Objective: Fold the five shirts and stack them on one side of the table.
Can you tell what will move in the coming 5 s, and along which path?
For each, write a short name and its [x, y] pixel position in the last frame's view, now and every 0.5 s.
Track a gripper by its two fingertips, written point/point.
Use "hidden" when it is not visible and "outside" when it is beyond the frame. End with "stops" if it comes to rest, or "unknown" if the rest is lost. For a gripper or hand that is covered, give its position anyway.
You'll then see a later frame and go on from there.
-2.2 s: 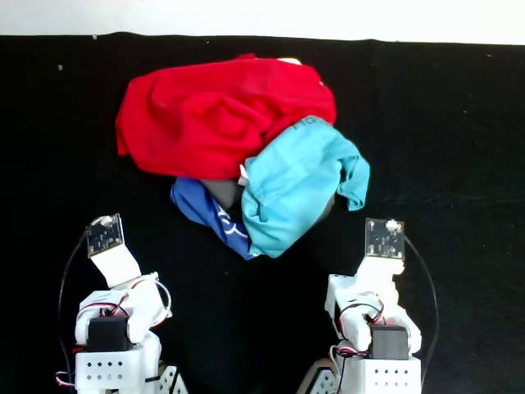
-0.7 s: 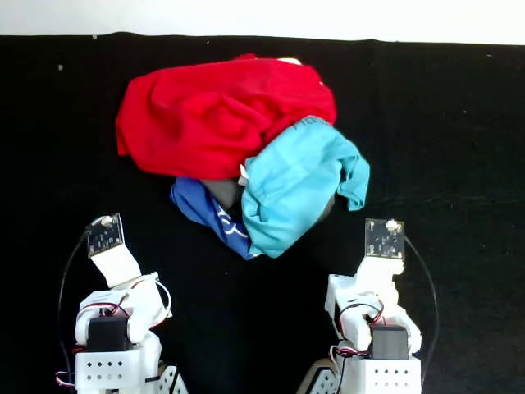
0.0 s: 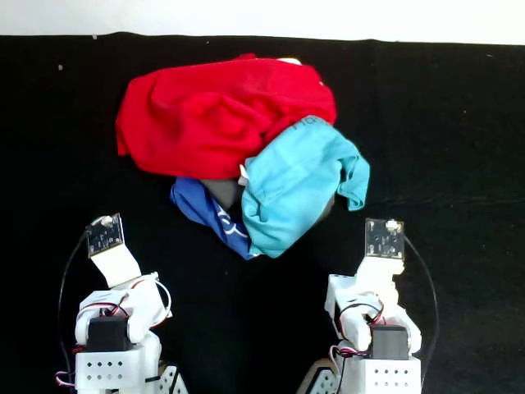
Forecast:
red shirt: [223, 117] [223, 117] [223, 117] [223, 117] [223, 117] [218, 115] [207, 109] [158, 121] [84, 145] [69, 149] [69, 149]
turquoise shirt: [299, 183] [299, 183] [299, 183] [299, 183] [299, 183] [283, 181] [242, 176] [162, 199] [56, 242] [37, 250] [38, 250]
left gripper: [146, 322]/[139, 324] [148, 263]/[142, 268] [104, 228]/[98, 233] [142, 215]/[120, 218] [214, 185]/[168, 188] [246, 154]/[203, 158] [183, 150]/[165, 151] outside outside outside [144, 129]/[99, 141]
right gripper: [363, 320]/[371, 321] [363, 320]/[371, 321] [363, 320]/[371, 321] [363, 320]/[371, 321] [363, 320]/[371, 321] [363, 320]/[371, 321] [363, 320]/[371, 321] [363, 320]/[371, 321] [363, 320]/[371, 321] [361, 278]/[374, 282] [368, 234]/[386, 239]

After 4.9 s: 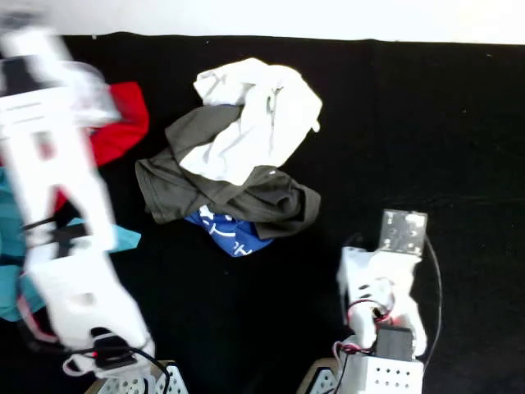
red shirt: [69, 149] [69, 149] [69, 149] [63, 148] [50, 145] stops
turquoise shirt: [38, 250] [38, 250] [38, 250] [37, 252] [35, 261] stops
white shirt: [257, 117] [255, 118] [245, 118] [126, 119] [39, 153] [35, 161] stops
dark grey shirt: [225, 179] [224, 179] [220, 177] [133, 190] [32, 222] [28, 228] stops
blue shirt with white print: [227, 181] [227, 181] [227, 181] [227, 181] [227, 181] [227, 181] [227, 181] [237, 170] [249, 157] [243, 162] [237, 167]
left gripper: [117, 119]/[74, 133] [215, 159]/[172, 164] [173, 151]/[166, 149] [31, 131]/[24, 136] outside outside outside outside outside outside outside
right gripper: [358, 236]/[378, 242] [404, 218]/[416, 222] [438, 176]/[452, 182] [423, 171]/[435, 175] [343, 174]/[360, 173] [264, 197]/[286, 189] [185, 216]/[208, 200] [200, 181]/[216, 170] [237, 134]/[244, 130] stops

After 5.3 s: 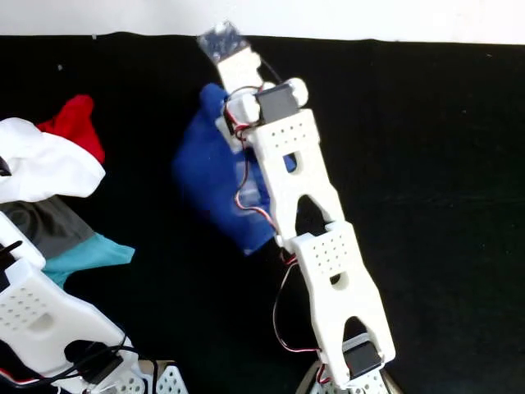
blue shirt with white print: [233, 170] [228, 175] [225, 177] [225, 177] [226, 174] [241, 165] [292, 159] [313, 154] [302, 142] [300, 120] [274, 138]
left gripper: [10, 172]/[0, 209] [10, 172]/[0, 209] [10, 172]/[0, 209] [10, 172]/[0, 209] [14, 170]/[1, 206] [58, 167]/[28, 195] [183, 188]/[149, 186] [264, 231]/[228, 219] [225, 170]/[218, 168] [162, 118]/[154, 118] [158, 144]/[150, 144]
right gripper: [241, 131]/[249, 128] [248, 162]/[262, 155] [246, 192]/[267, 182] [243, 202]/[263, 193] [265, 161]/[273, 157] [306, 97]/[315, 95] [386, 82]/[395, 83] [425, 81]/[433, 83] [421, 89]/[429, 90] [461, 63]/[472, 65] [420, 87]/[429, 88]

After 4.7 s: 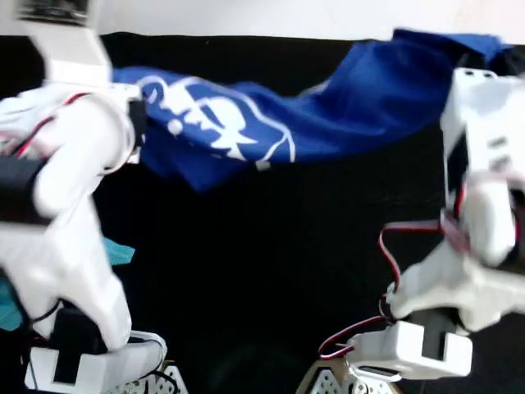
blue shirt with white print: [299, 111] [258, 156] [248, 155] [248, 155] [248, 155] [248, 154] [255, 154] [262, 165] [258, 178] stops
left gripper: [137, 97]/[128, 98] [171, 176]/[164, 175] [159, 141]/[126, 156] [229, 208]/[195, 205] [220, 196]/[198, 194] [208, 184]/[200, 182] [202, 180]/[194, 178] [209, 208]/[202, 205] [233, 249]/[226, 246] [250, 245]/[235, 243] [235, 215]/[225, 214]
right gripper: [477, 53]/[489, 55] [381, 110]/[390, 111] [373, 107]/[381, 108] [373, 105]/[381, 106] [373, 105]/[381, 106] [373, 105]/[382, 106] [382, 103]/[390, 104] [392, 104]/[400, 105] [388, 111]/[397, 112] stops

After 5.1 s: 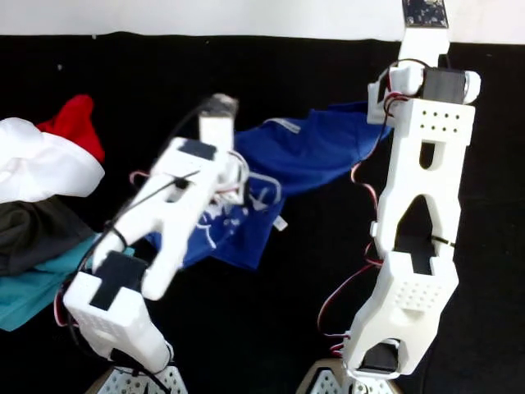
blue shirt with white print: [256, 181] [257, 181] [256, 183] [258, 181] [268, 165] [278, 156] [274, 188] [271, 214] [263, 217] [253, 208] [264, 191]
left gripper: [231, 209]/[223, 209] [233, 207]/[221, 206] [261, 257]/[239, 252] [252, 255]/[242, 252] [222, 205]/[214, 204] [174, 139]/[166, 140] [176, 172]/[168, 173] [183, 206]/[176, 207] [166, 197]/[158, 198] [141, 178]/[134, 181] [140, 174]/[133, 177]
right gripper: [387, 113]/[395, 114] [387, 113]/[395, 114] [387, 113]/[395, 114] [391, 114]/[399, 115] [409, 115]/[417, 117] [434, 93]/[442, 96] [413, 186]/[421, 188] [388, 263]/[405, 259] [349, 263]/[380, 249] [319, 230]/[348, 217] [365, 170]/[385, 166]

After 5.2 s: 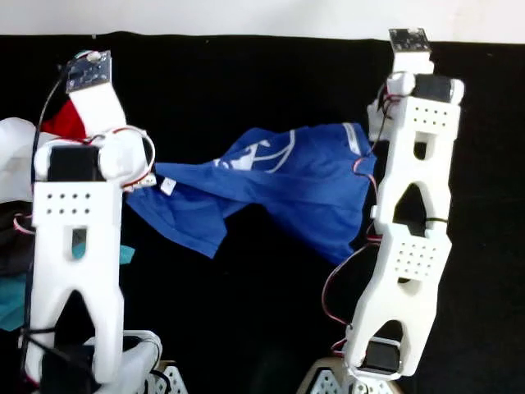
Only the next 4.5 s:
blue shirt with white print: [268, 185] [269, 185] [269, 185] [269, 184] [251, 172] [277, 126] [313, 146] [301, 185] [289, 156] [291, 176]
left gripper: [140, 173]/[133, 176] [144, 167]/[137, 170] [144, 167]/[137, 169] [144, 167]/[137, 169] [137, 144]/[130, 147] [116, 81]/[107, 86] [86, 86]/[77, 92] [83, 91]/[73, 97] [143, 65]/[136, 68] [159, 112]/[148, 113]
right gripper: [380, 150]/[397, 149] [374, 190]/[402, 181] [348, 236]/[367, 229] [341, 257]/[349, 253] [403, 159]/[411, 158] [475, 51]/[486, 51] [522, 34]/[523, 37] [523, 37]/[523, 40] [452, 9]/[461, 10] [417, 87]/[432, 86]

